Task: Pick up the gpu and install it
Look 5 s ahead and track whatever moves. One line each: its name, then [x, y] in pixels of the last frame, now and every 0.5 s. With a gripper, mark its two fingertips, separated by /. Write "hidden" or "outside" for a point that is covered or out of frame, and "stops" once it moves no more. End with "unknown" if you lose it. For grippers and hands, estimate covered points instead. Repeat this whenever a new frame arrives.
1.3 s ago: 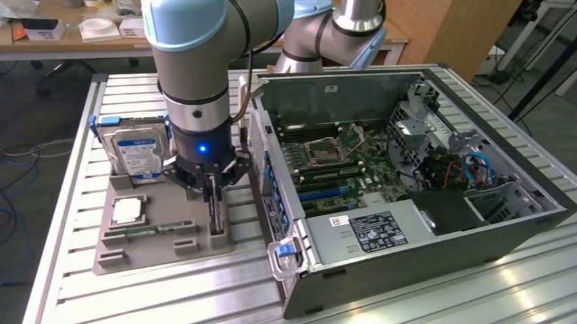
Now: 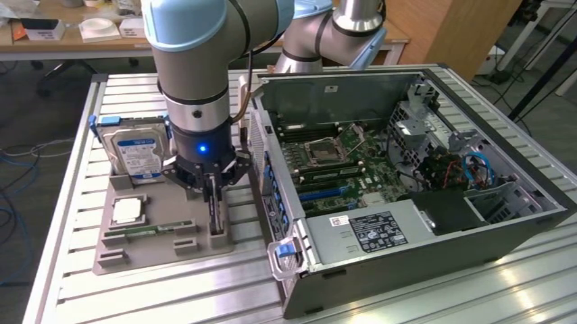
graphics card: [215, 194] [215, 194] [215, 194] [214, 192] [214, 190] [214, 188] [213, 185] [212, 182] [212, 179] [211, 174] [210, 169]
gripper: [218, 198]/[208, 199] [218, 198]/[208, 199] [218, 197]/[208, 198] [218, 196]/[208, 197] [218, 195]/[208, 196] [217, 192]/[207, 193] [217, 190]/[207, 191] [217, 188]/[207, 189] [217, 185]/[206, 186] [216, 182]/[206, 183] [216, 176]/[205, 177]

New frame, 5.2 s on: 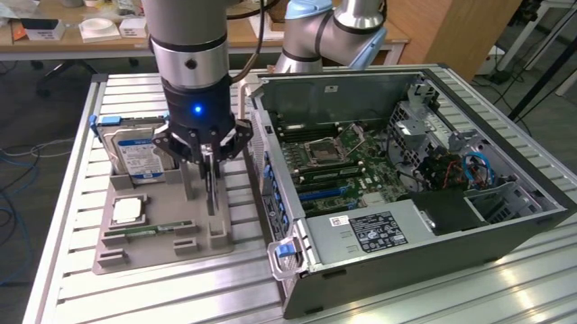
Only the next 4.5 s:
graphics card: [210, 167] [210, 163] [209, 159] [209, 155] [208, 150] [208, 144] [207, 138] [206, 131] [206, 125] [206, 118]
gripper: [216, 175]/[205, 176] [216, 172]/[205, 173] [215, 169]/[204, 170] [215, 166]/[204, 167] [215, 161]/[203, 162] [214, 156]/[203, 157] [214, 152]/[202, 153] [214, 146]/[202, 147] [213, 142]/[201, 143] [213, 136]/[200, 137]

